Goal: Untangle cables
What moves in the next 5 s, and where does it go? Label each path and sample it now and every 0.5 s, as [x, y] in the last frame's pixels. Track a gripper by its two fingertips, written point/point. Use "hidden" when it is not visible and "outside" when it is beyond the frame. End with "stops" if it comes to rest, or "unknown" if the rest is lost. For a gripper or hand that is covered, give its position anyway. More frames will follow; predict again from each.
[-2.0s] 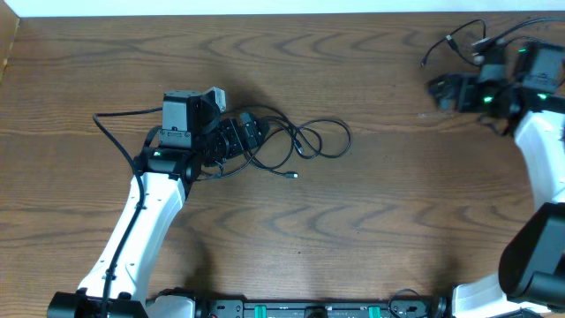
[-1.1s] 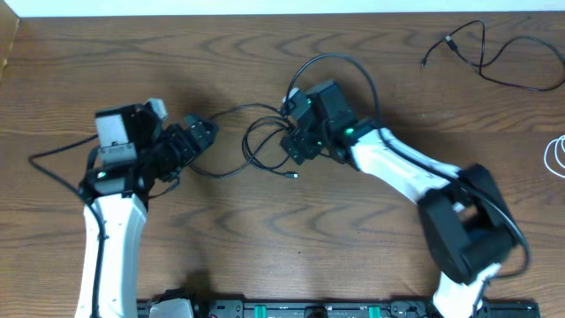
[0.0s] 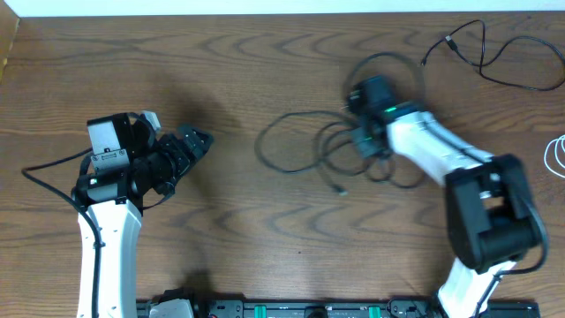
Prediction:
long coiled black cable: [343, 149] [433, 123] [442, 120] stops
right gripper: [366, 152]/[358, 135] [460, 129]/[455, 110] [445, 117]/[440, 95] [446, 35]/[485, 29] [434, 36]/[485, 26] [426, 99]/[485, 77] [445, 159]/[524, 143] [471, 220]/[563, 217] [464, 253]/[562, 252] [455, 236]/[551, 228] [445, 196]/[534, 173]

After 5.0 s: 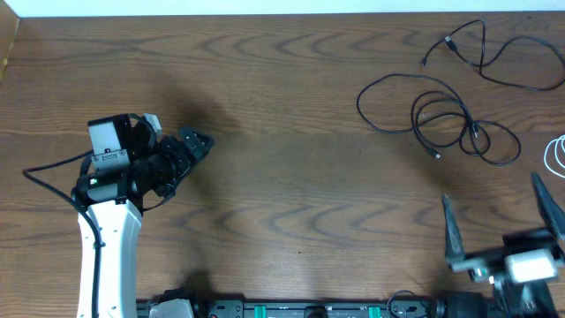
left gripper: [185, 128]/[213, 140] [185, 128]/[213, 140] [185, 128]/[213, 140] [184, 134]/[211, 144] [183, 140]/[209, 147] [179, 157]/[212, 163] [172, 191]/[222, 198] [174, 182]/[222, 186] [171, 178]/[218, 178] stops
right gripper: [445, 196]/[534, 173] [431, 170]/[499, 156] [432, 170]/[491, 166] [430, 172]/[488, 169] [429, 174]/[485, 172] stops

